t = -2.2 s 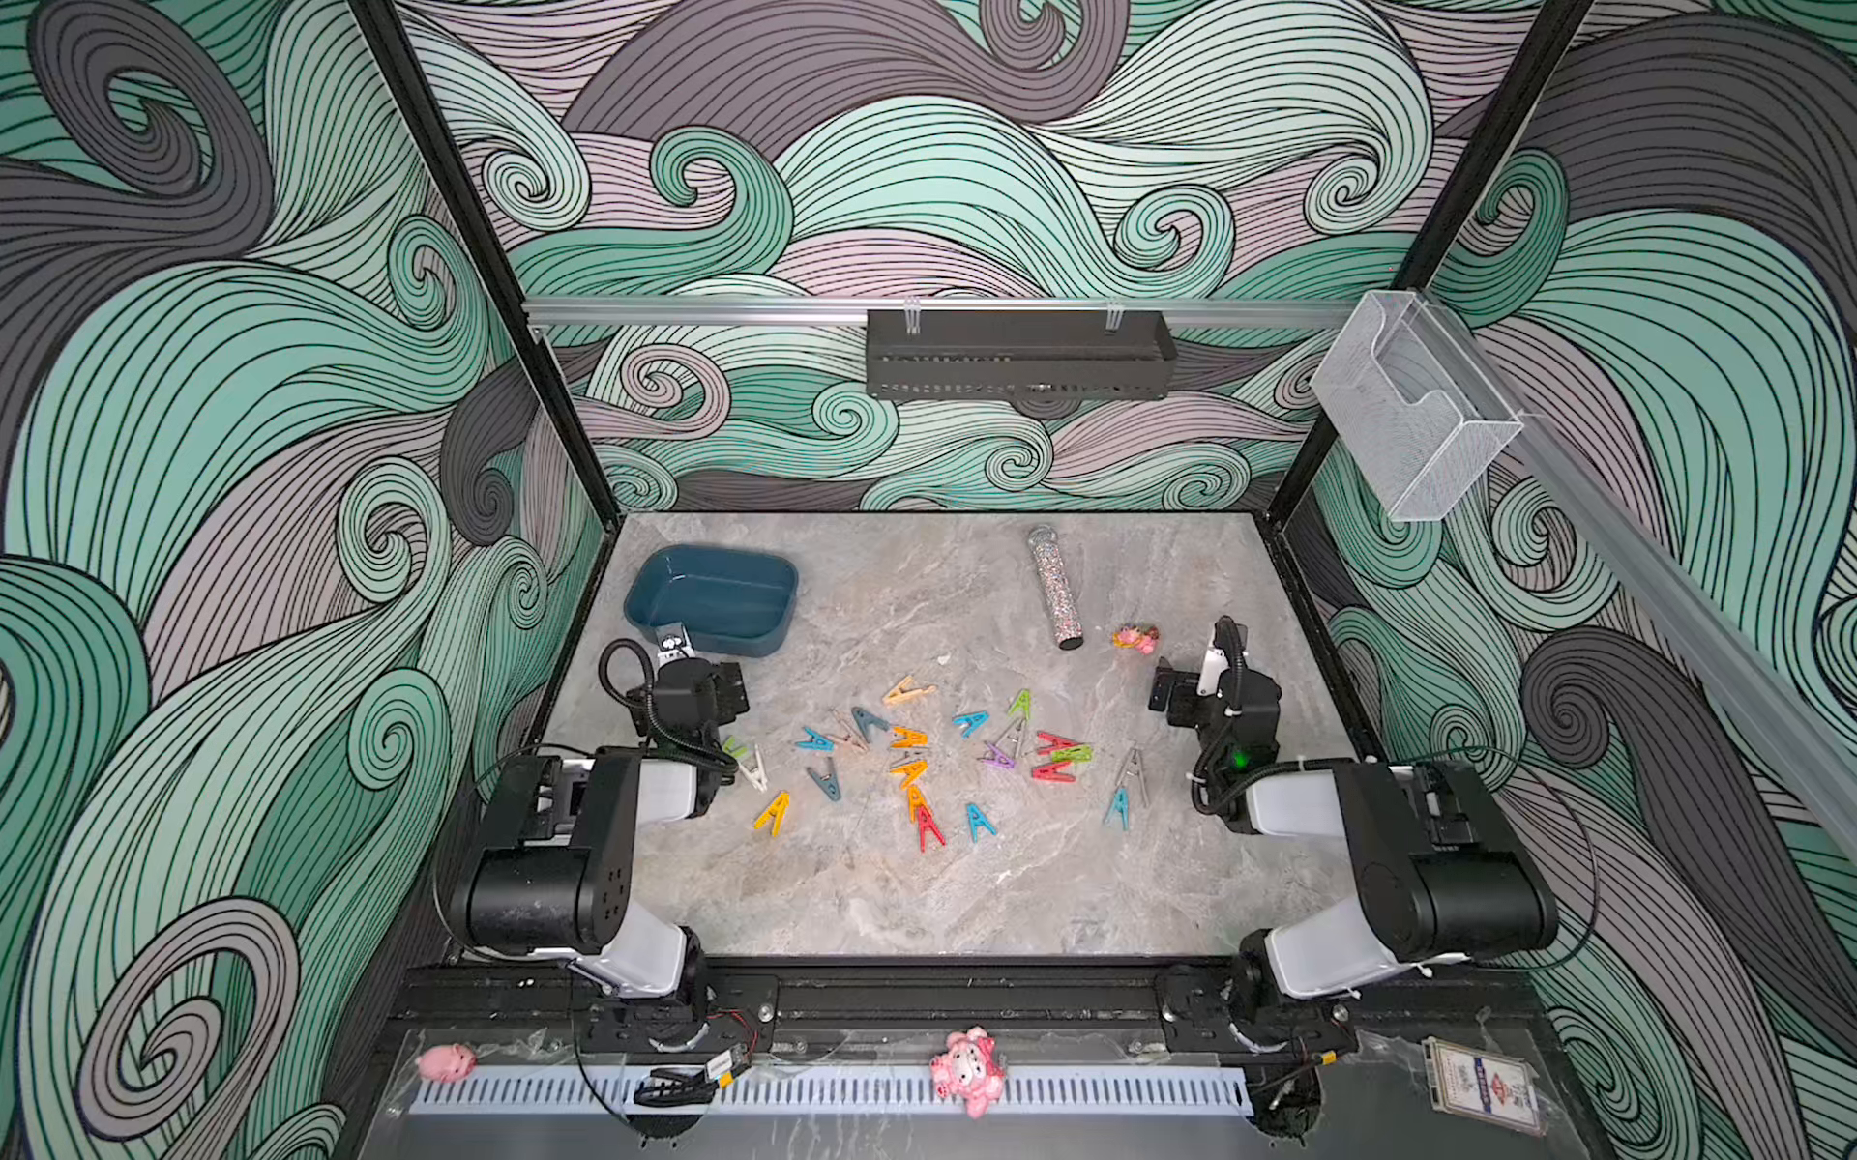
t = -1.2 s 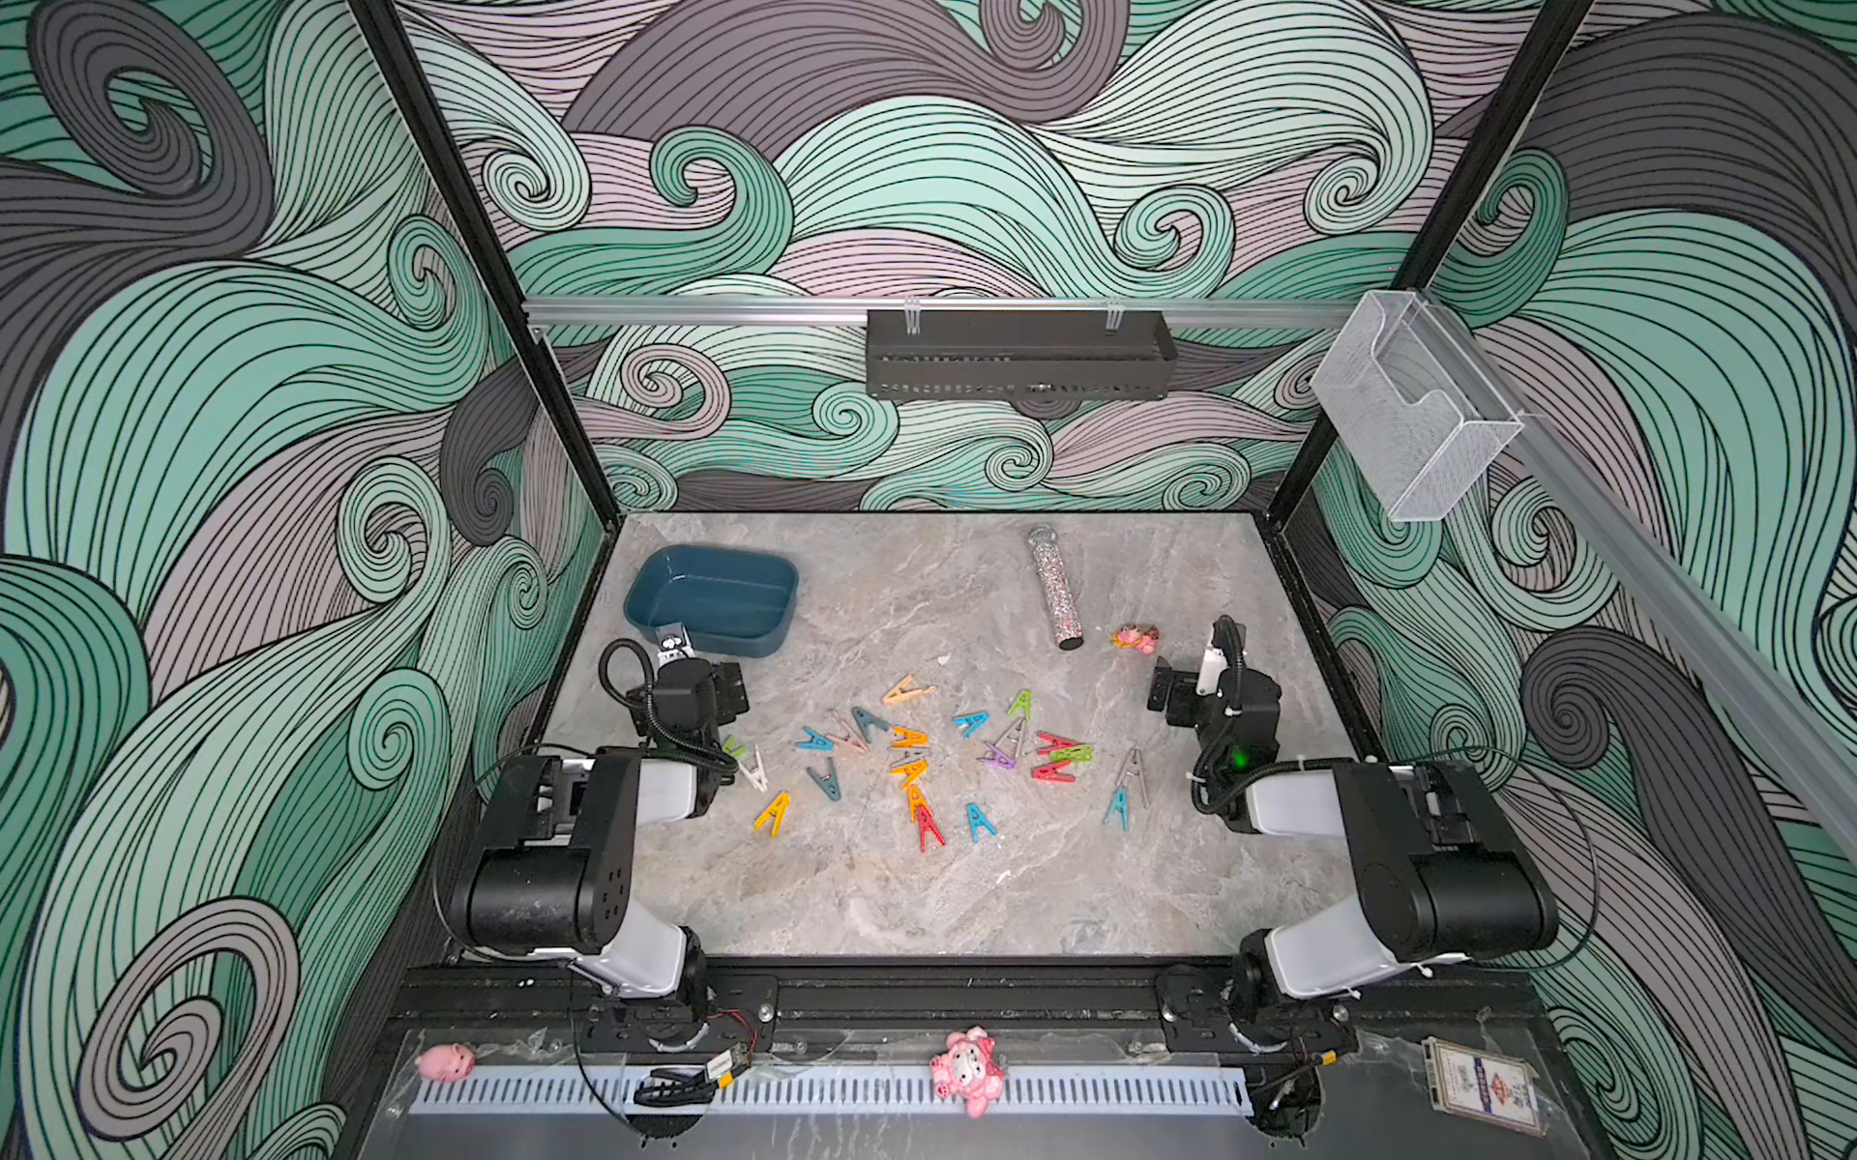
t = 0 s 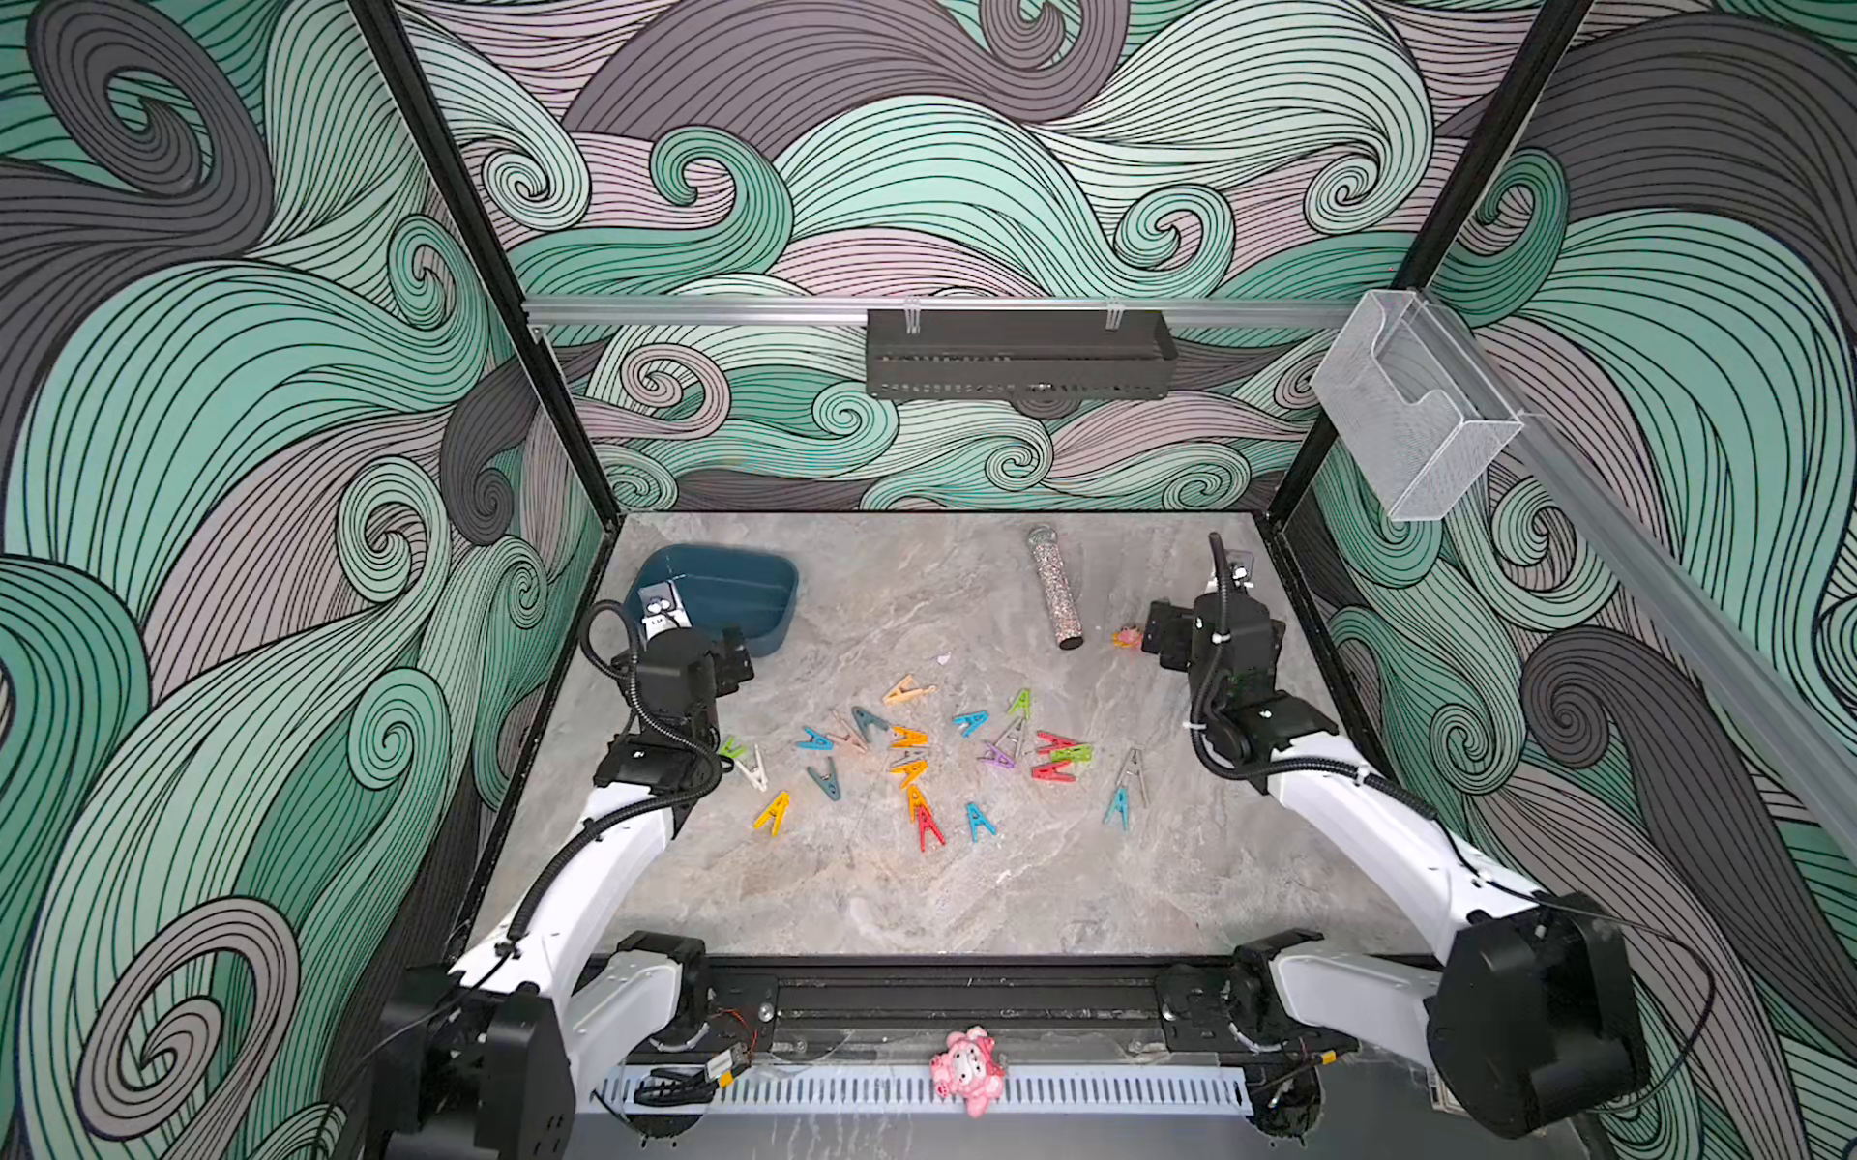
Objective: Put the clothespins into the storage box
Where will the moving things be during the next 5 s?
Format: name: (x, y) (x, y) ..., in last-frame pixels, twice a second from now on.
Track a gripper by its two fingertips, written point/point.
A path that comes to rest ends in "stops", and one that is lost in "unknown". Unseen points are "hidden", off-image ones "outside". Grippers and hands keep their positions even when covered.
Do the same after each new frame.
dark teal storage box: (711, 600) (711, 600) (711, 600) (711, 600) (712, 599) (717, 594) (738, 598) (790, 597) (845, 594) (895, 594) (900, 594)
robot's left gripper: (643, 646)/(720, 625) (665, 612)/(724, 586) (666, 644)/(698, 612) (668, 654)/(689, 628) (674, 660)/(691, 637) (685, 636)/(694, 621) (702, 625)/(705, 620) (730, 621)/(732, 618) (829, 615)/(830, 612) (857, 635)/(868, 613) (807, 605)/(838, 581)
robot's right gripper: (1165, 604)/(1244, 618) (1121, 631)/(1181, 654) (1015, 648)/(1071, 661) (942, 664)/(998, 667) (934, 683)/(990, 682) (932, 686)/(987, 685) (930, 689)/(984, 687) (923, 685)/(977, 682) (967, 677)/(1021, 678) (989, 671)/(1043, 674) (999, 689)/(1051, 690)

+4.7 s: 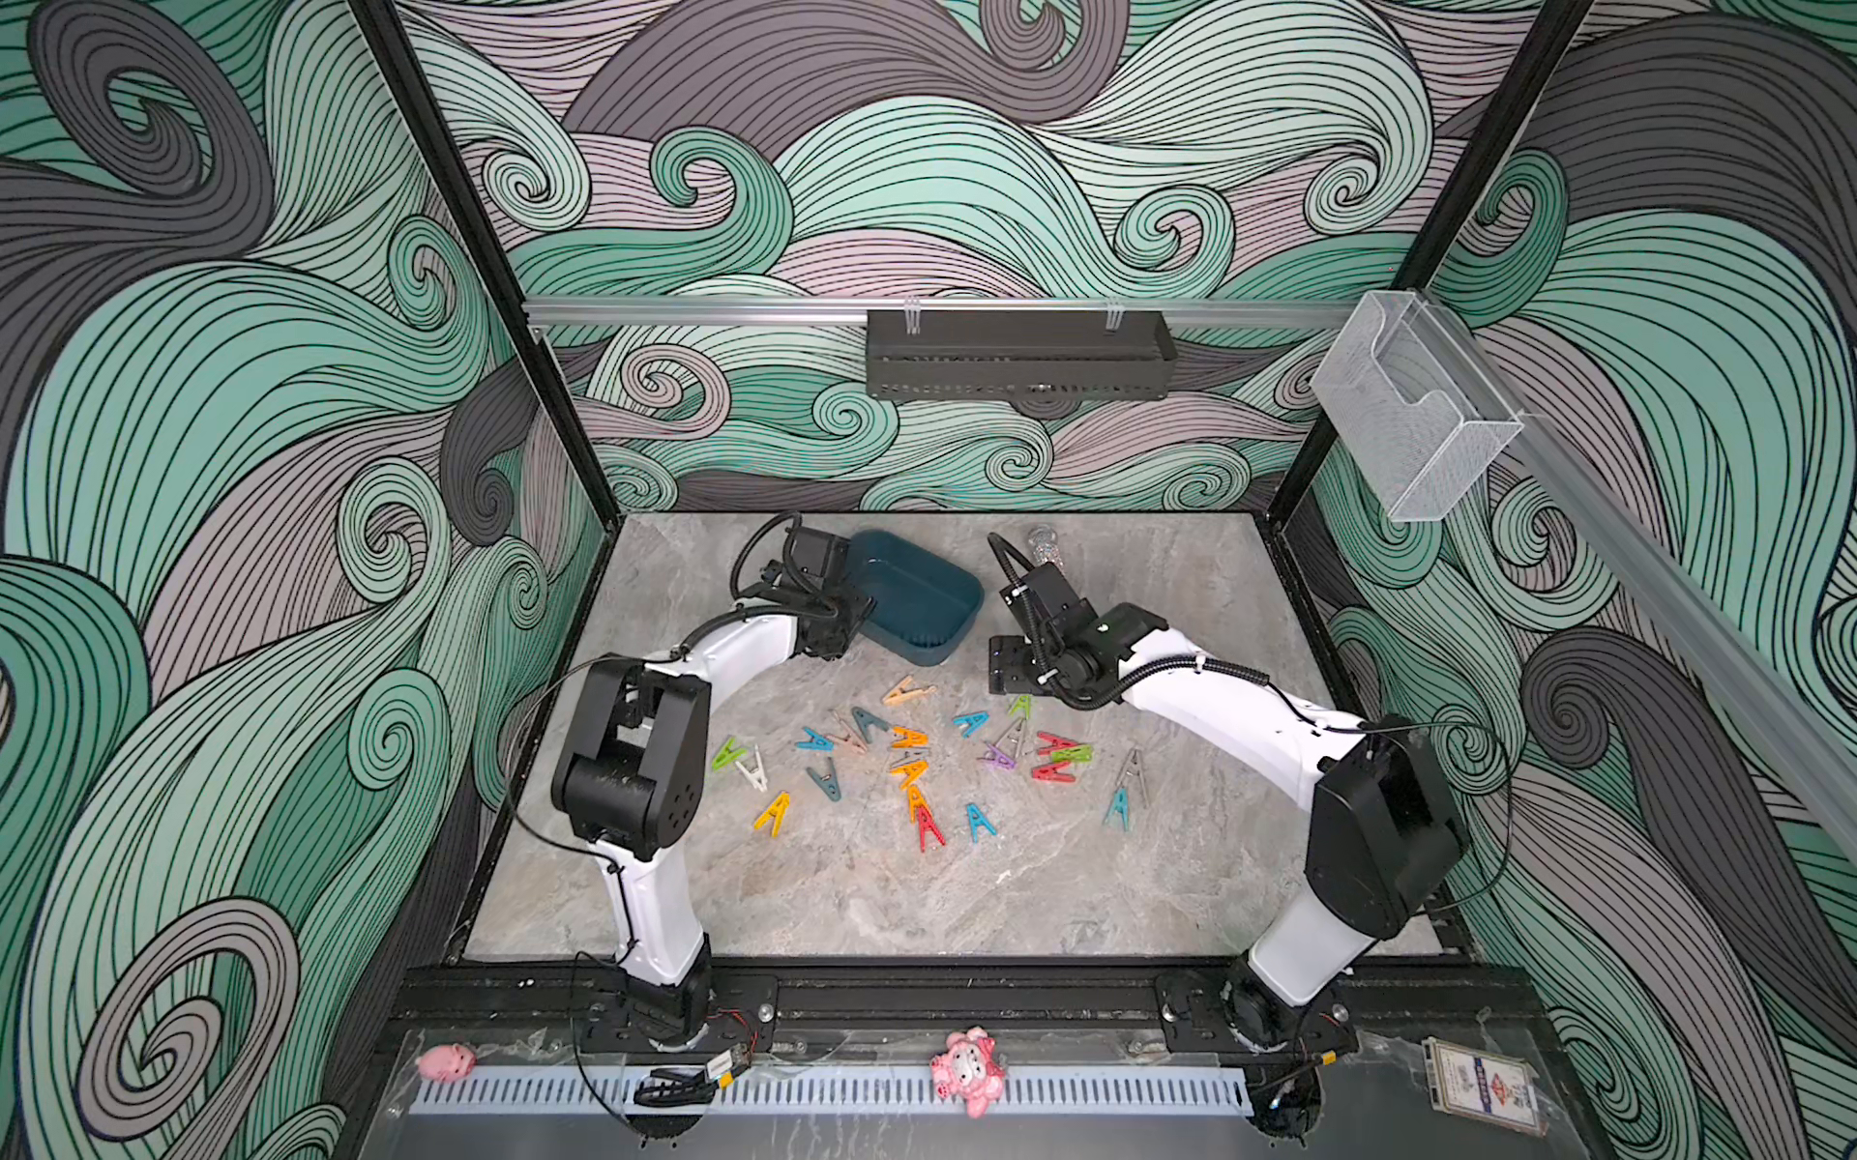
light blue clothespin: (978, 821) (978, 821) (978, 821) (978, 821) (978, 821) hidden hidden hidden (926, 632) (926, 632) hidden
robot's left gripper: (848, 631)/(867, 603) (790, 632)/(828, 618) (776, 710)/(816, 702) (785, 705)/(828, 696) (785, 705)/(829, 695) (786, 703)/(829, 693) (786, 701)/(830, 691) (789, 704)/(831, 695) (800, 721)/(841, 712) (708, 752)/(743, 730) (702, 771)/(734, 750)
robot's right gripper: (993, 671)/(1047, 674) (991, 732)/(1042, 728) (977, 821)/(1025, 809) (964, 821)/(993, 812) (967, 817)/(991, 811) (970, 828)/(987, 823) (972, 815)/(987, 811) (948, 619)/(961, 619) (926, 592)/(945, 591) (932, 616)/(959, 614) (923, 705)/(956, 698)

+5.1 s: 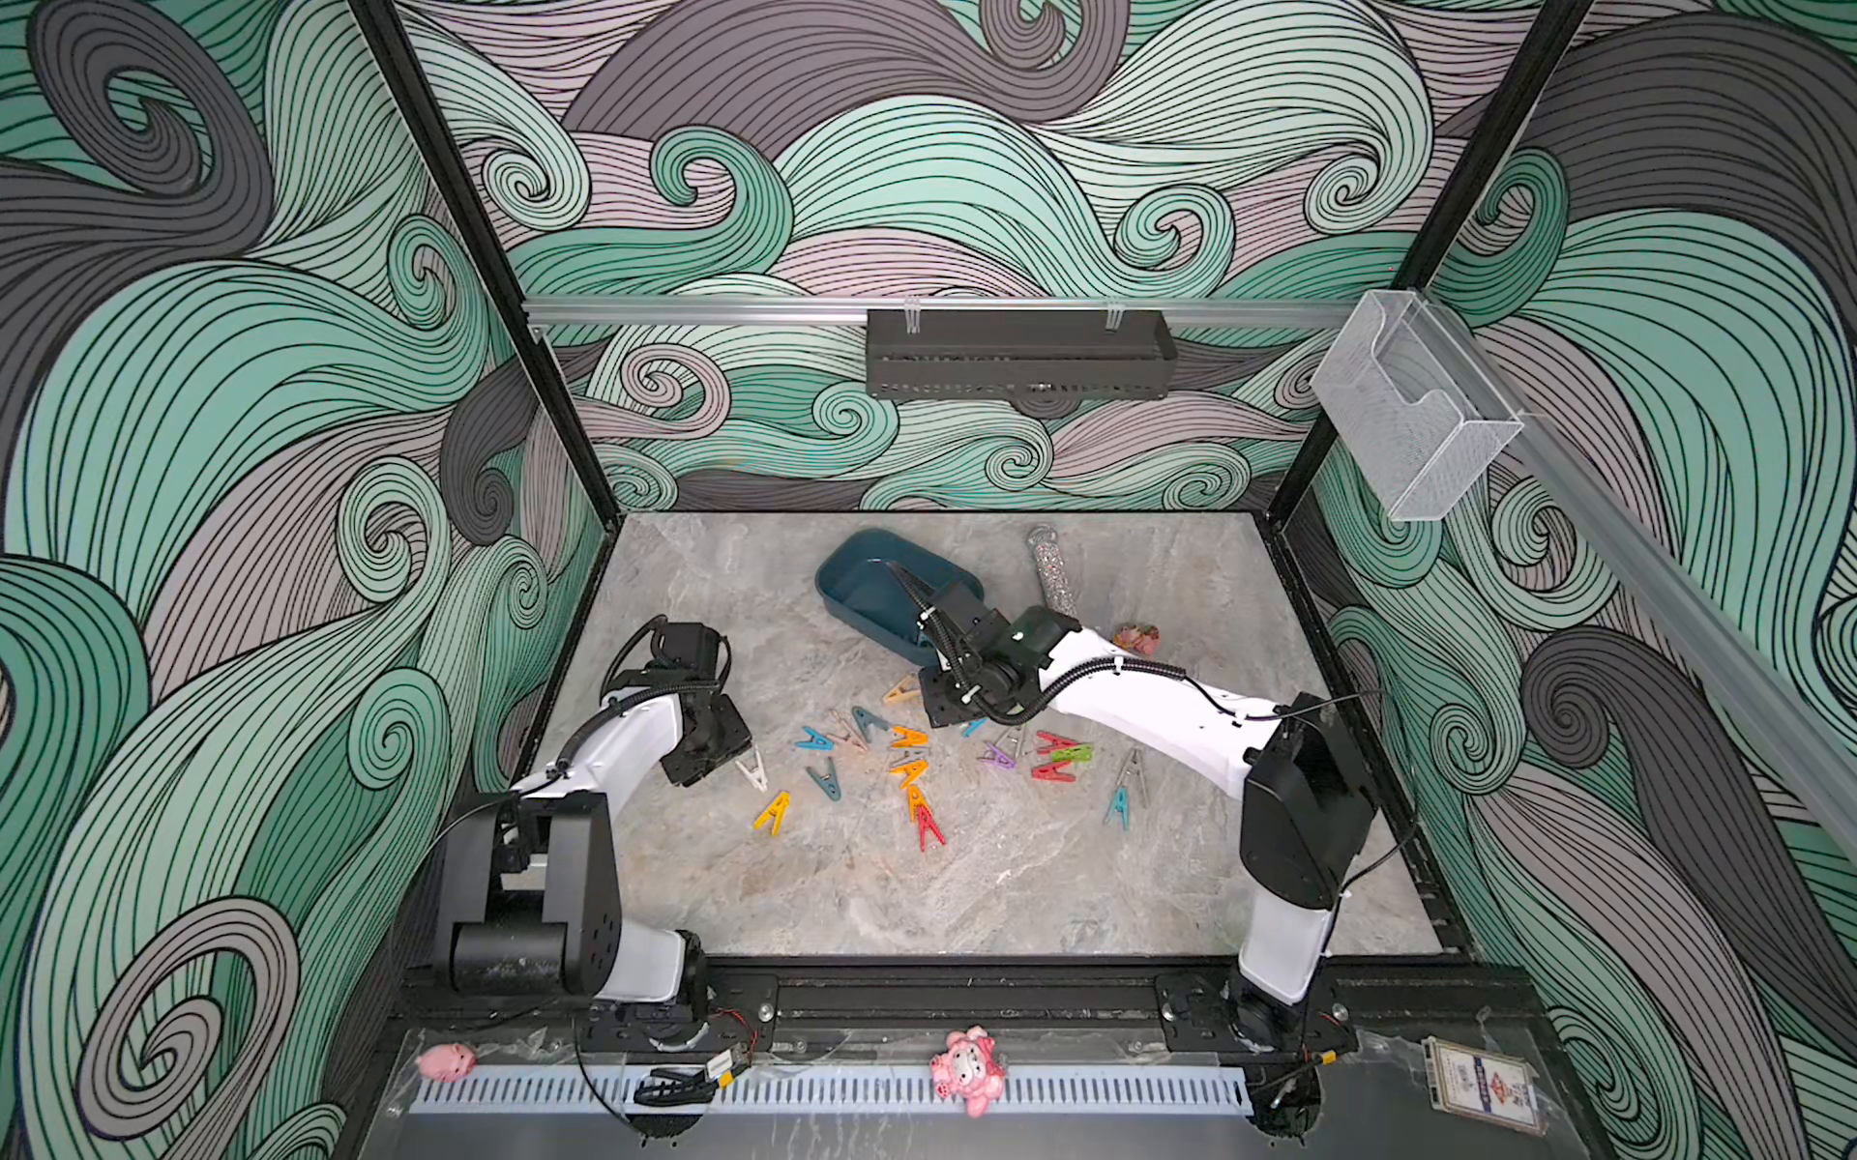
green clothespin: hidden hidden (725, 754) hidden hidden hidden hidden (888, 609) stops
robot's left gripper: (704, 768)/(735, 748) (709, 774)/(739, 755) (721, 735)/(745, 720) (721, 759)/(750, 744) (726, 748)/(742, 739) (761, 682)/(777, 675) (878, 585)/(892, 580) (860, 588)/(896, 582) (729, 684)/(777, 675) (712, 792)/(761, 773) (734, 803)/(778, 784)
robot's right gripper: (926, 708)/(959, 701) (923, 703)/(956, 697) (923, 703)/(956, 696) (922, 703)/(954, 696) (922, 702)/(954, 696) (927, 697)/(959, 692) (959, 697)/(991, 694) (961, 704)/(1001, 701) (930, 725)/(970, 718) (905, 738)/(952, 726) (907, 740)/(959, 726)

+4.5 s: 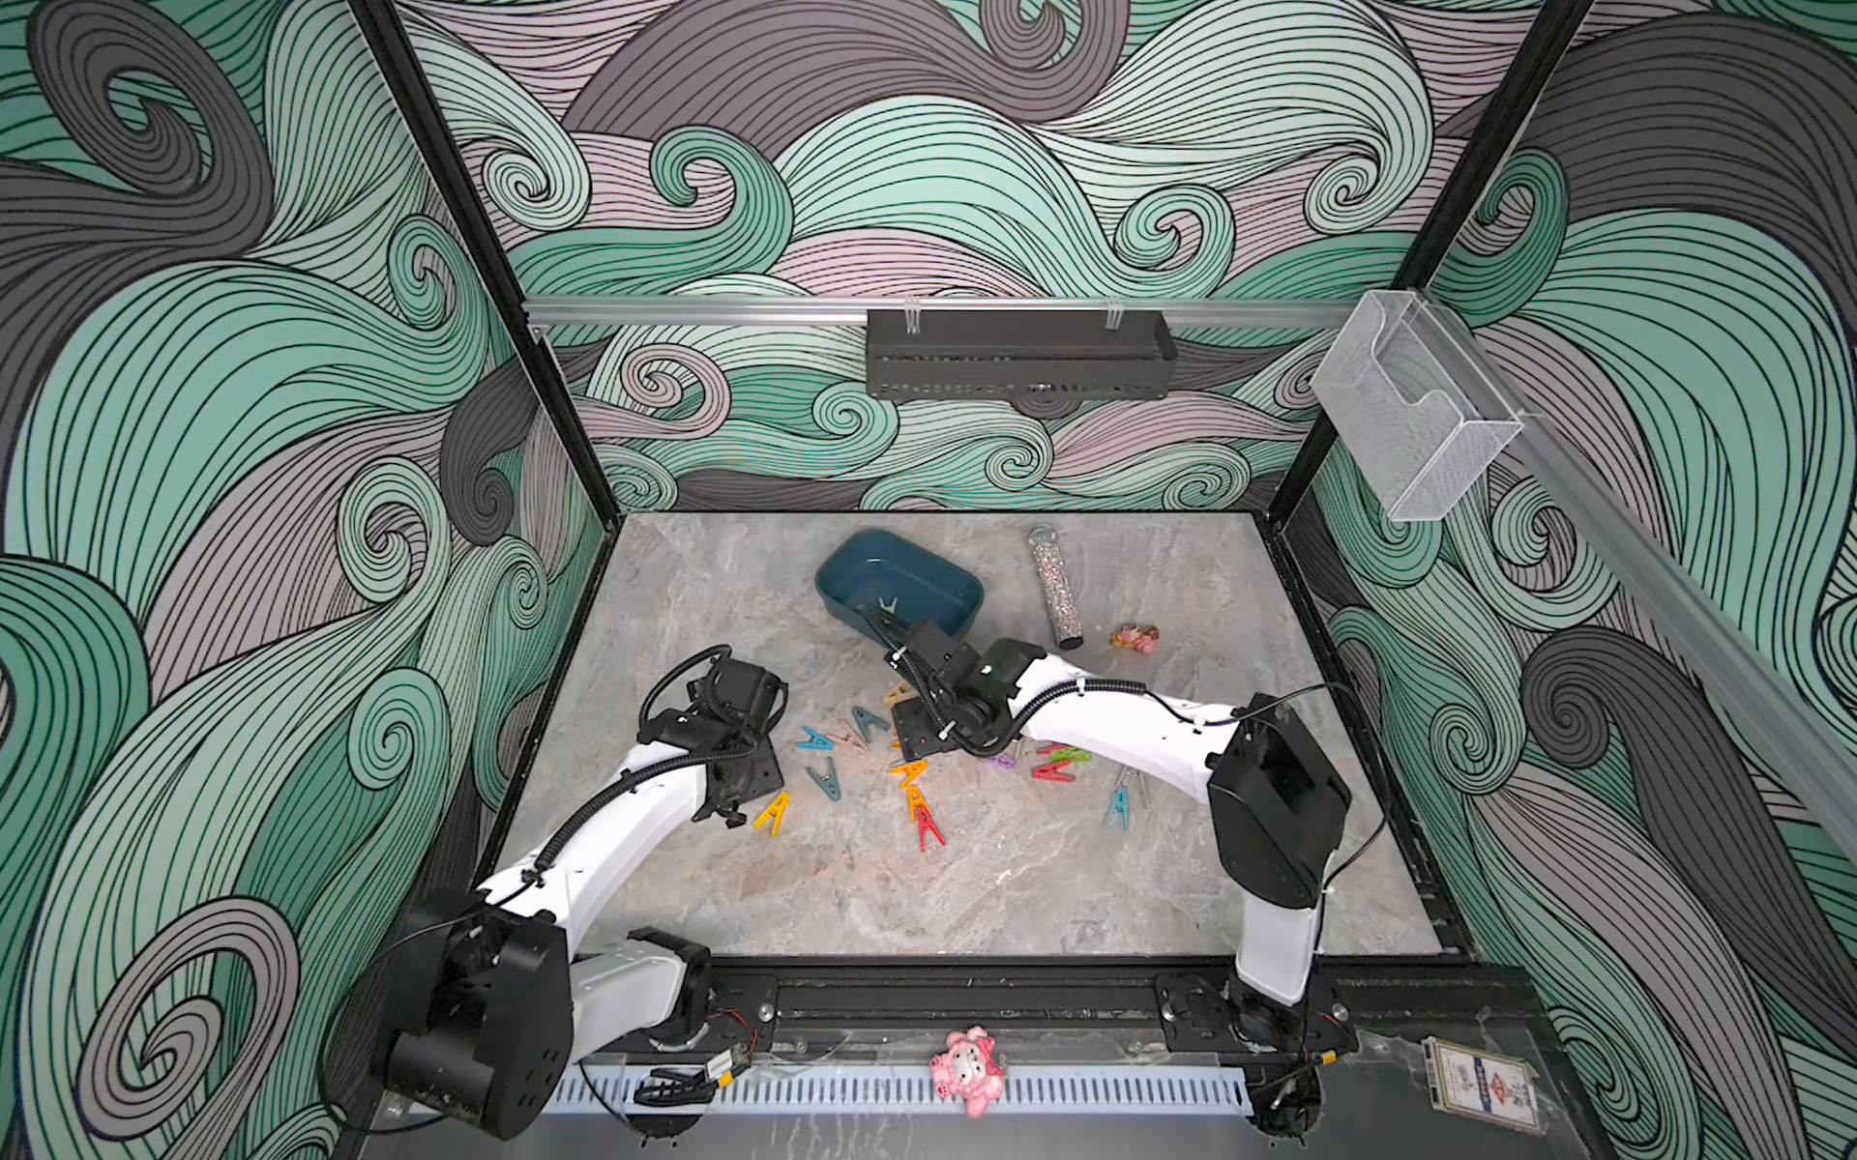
robot's left gripper: (713, 795)/(761, 775) (736, 801)/(778, 783) (747, 784)/(770, 774) (751, 767)/(768, 759) (784, 647)/(800, 639) (845, 570)/(861, 565) (844, 560)/(876, 554) (795, 589)/(833, 583) (718, 702)/(784, 687) (739, 728)/(799, 711) (755, 731)/(812, 714)
robot's right gripper: (905, 739)/(953, 727) (907, 740)/(959, 726) (909, 740)/(960, 727) (910, 740)/(960, 727) (926, 726)/(976, 715) (945, 725)/(996, 717) (949, 726)/(1001, 717) (953, 723)/(1001, 715) (1004, 720)/(1052, 717) (1008, 709)/(1045, 716) (1010, 705)/(1037, 711)

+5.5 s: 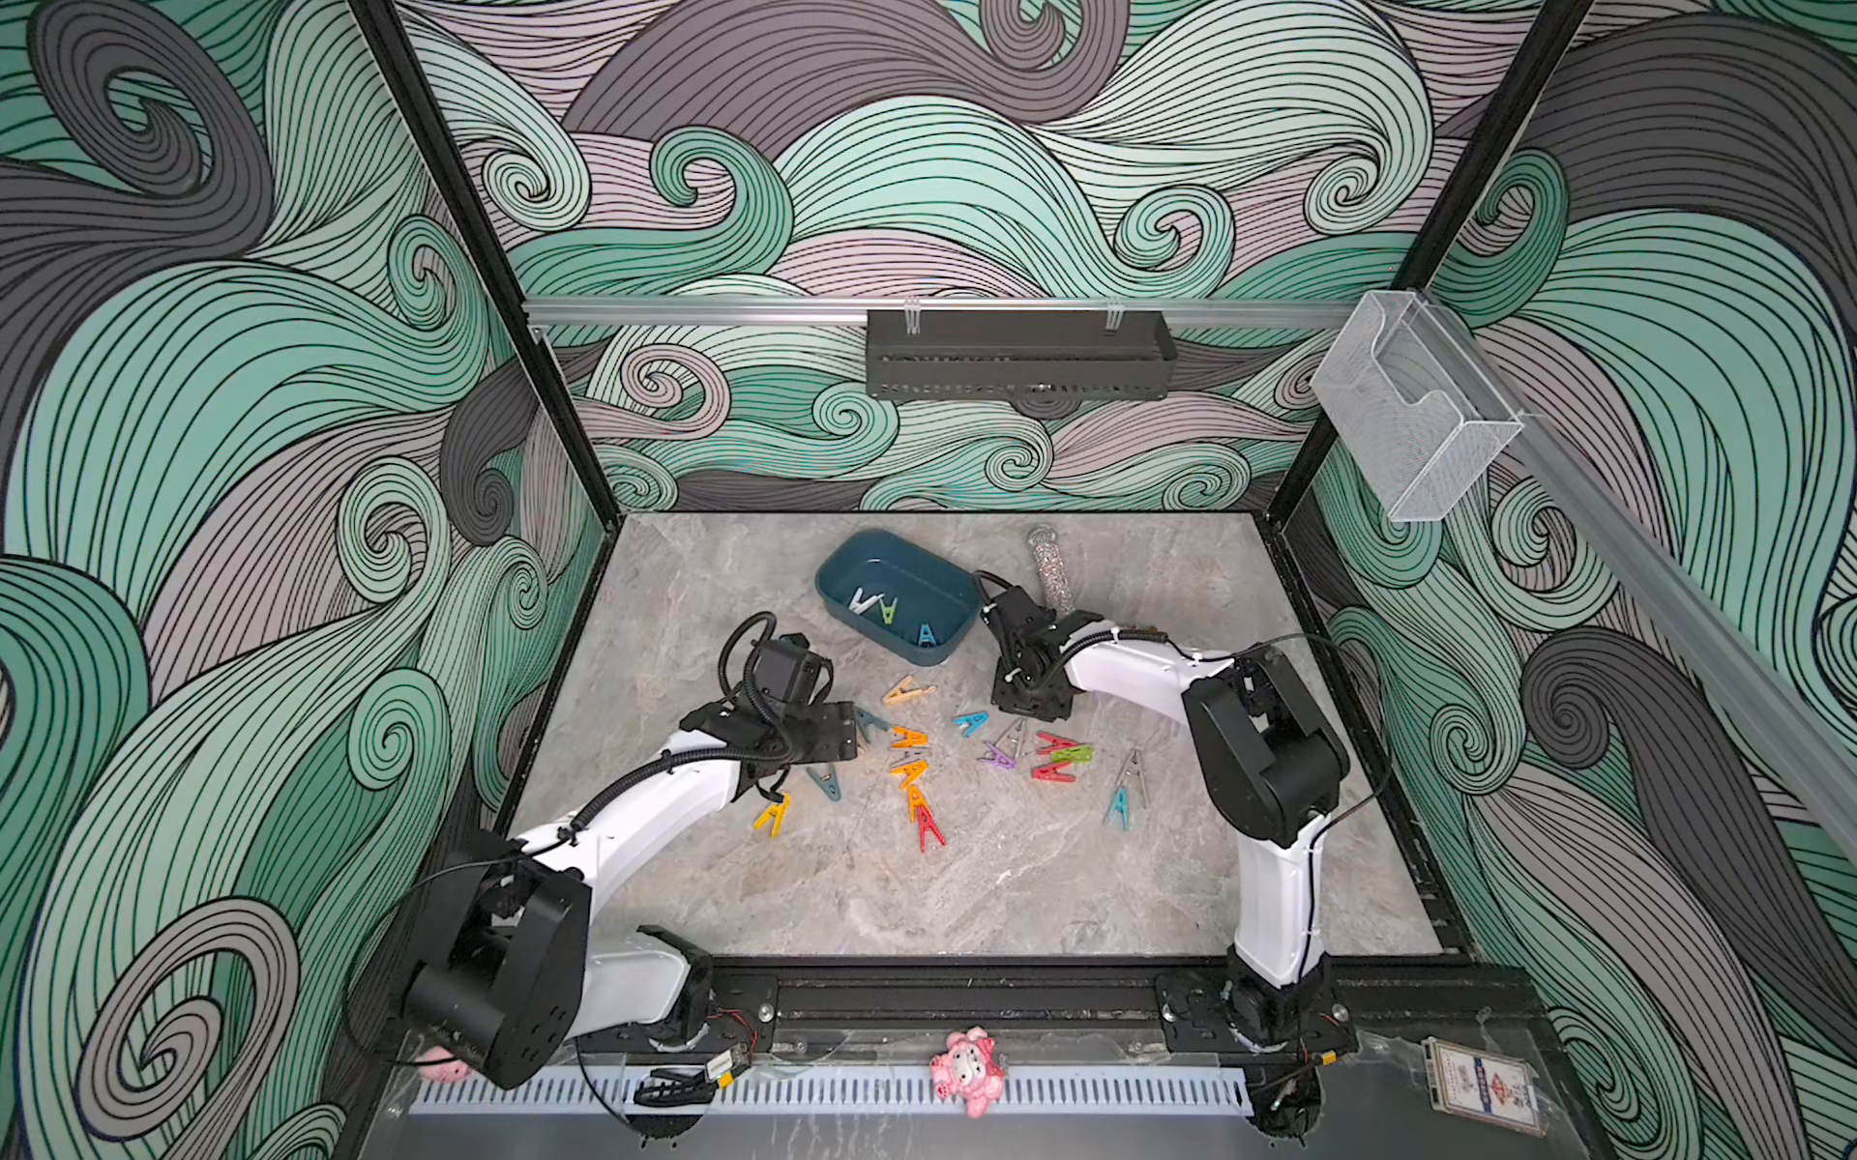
robot's left gripper: (796, 734)/(854, 728) (817, 733)/(875, 734) (813, 729)/(871, 731) (800, 733)/(860, 732) (782, 731)/(842, 728) (745, 780)/(801, 761) (753, 813)/(804, 795) (777, 814)/(823, 801) (777, 817)/(811, 808) (777, 818)/(799, 812) (775, 817)/(795, 811)
robot's right gripper: (1012, 702)/(1032, 707) (1013, 698)/(1028, 702) (982, 631)/(996, 634) (926, 574)/(941, 578) (925, 579)/(951, 583) (956, 644)/(985, 645) (954, 676)/(986, 678) stops

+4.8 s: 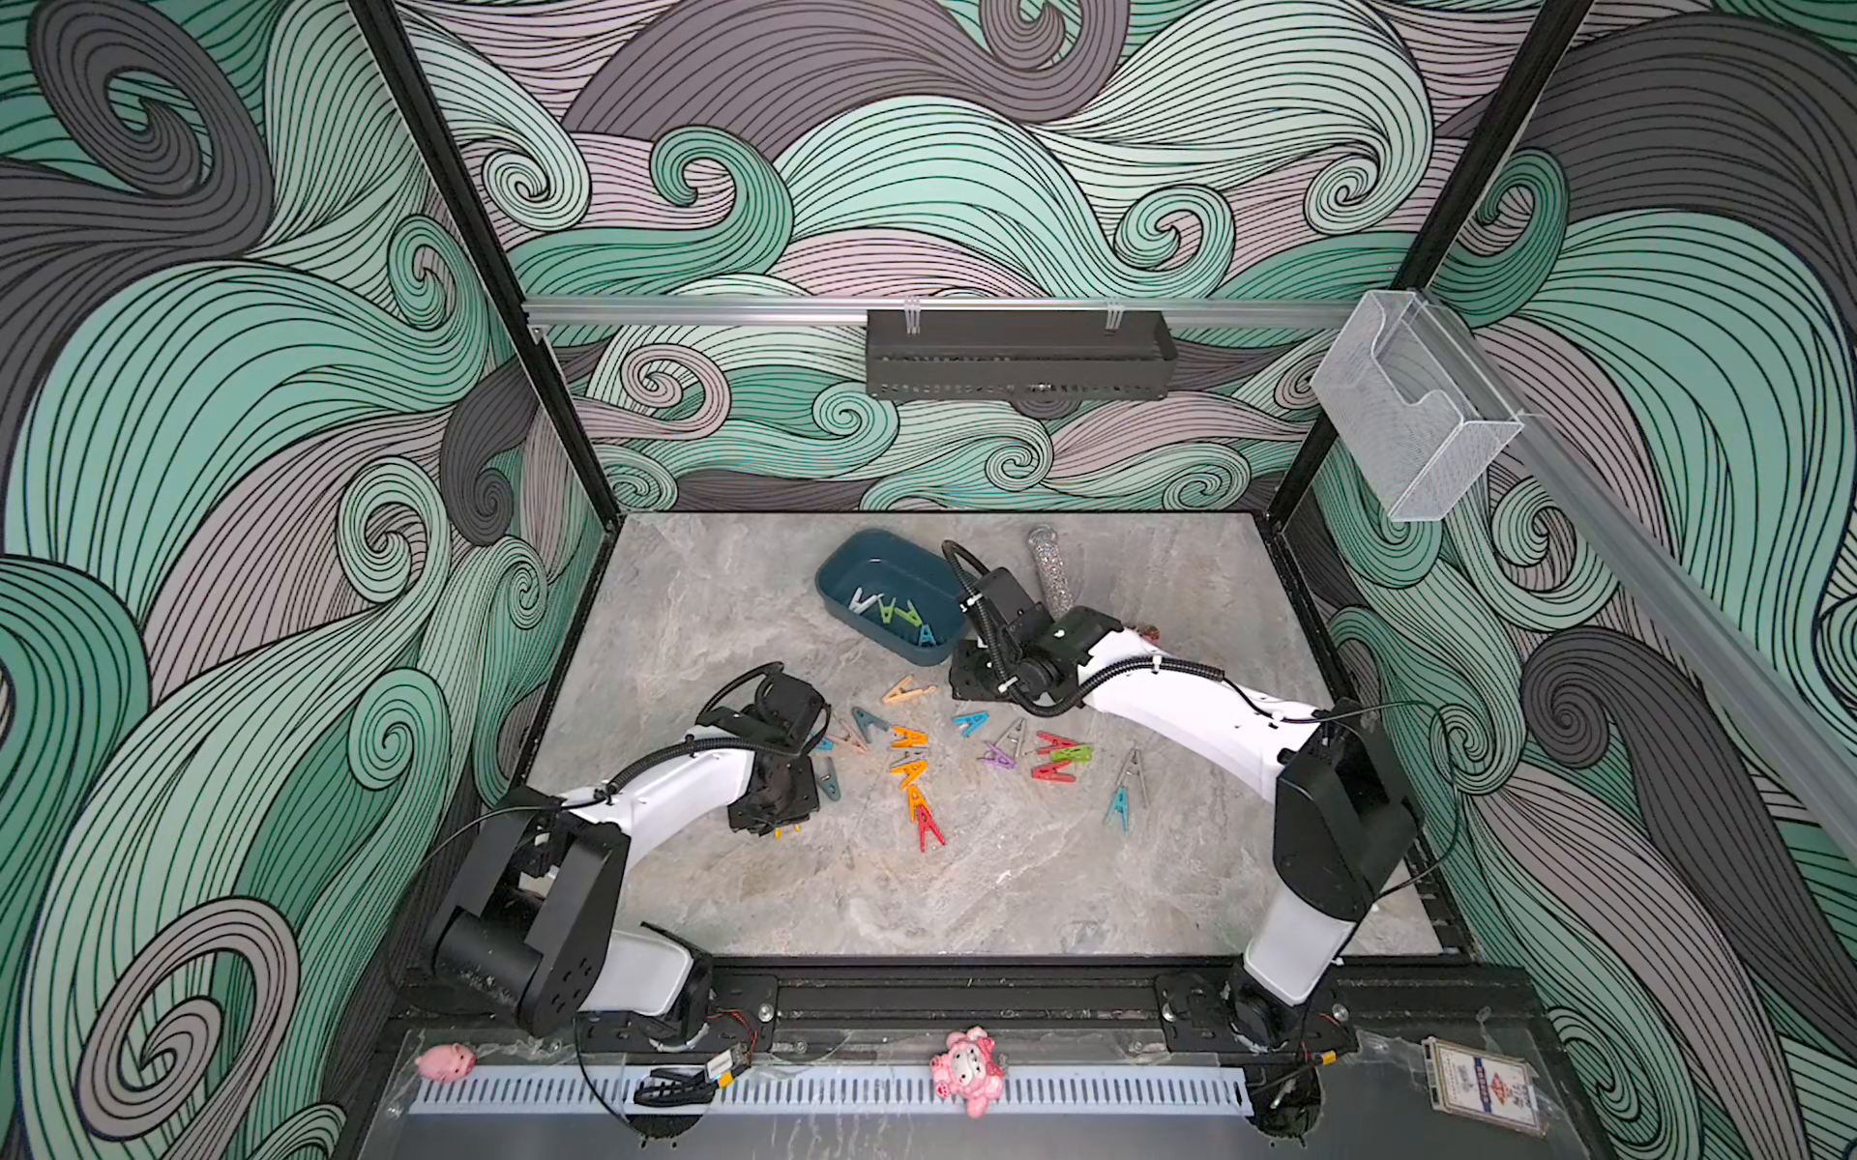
yellow-orange clothespin: (783, 821) (783, 821) (783, 821) hidden (894, 618) stops
robot's left gripper: (775, 818)/(796, 813) (773, 819)/(796, 813) (776, 818)/(792, 814) (818, 710)/(833, 707) (889, 575)/(903, 574) (869, 577)/(917, 577) (768, 630)/(831, 627) (729, 742)/(796, 728) (754, 758)/(815, 744) (774, 758)/(835, 748) (778, 758)/(839, 750)
robot's right gripper: (951, 677)/(983, 680) (950, 678)/(982, 680) (950, 678)/(982, 680) (953, 677)/(985, 679) (974, 688)/(1006, 690) (979, 692)/(1015, 694) (1008, 723)/(1039, 722) (1037, 764)/(1071, 762) (1113, 763)/(1153, 768) (1113, 763)/(1148, 769) (1113, 763)/(1136, 768)

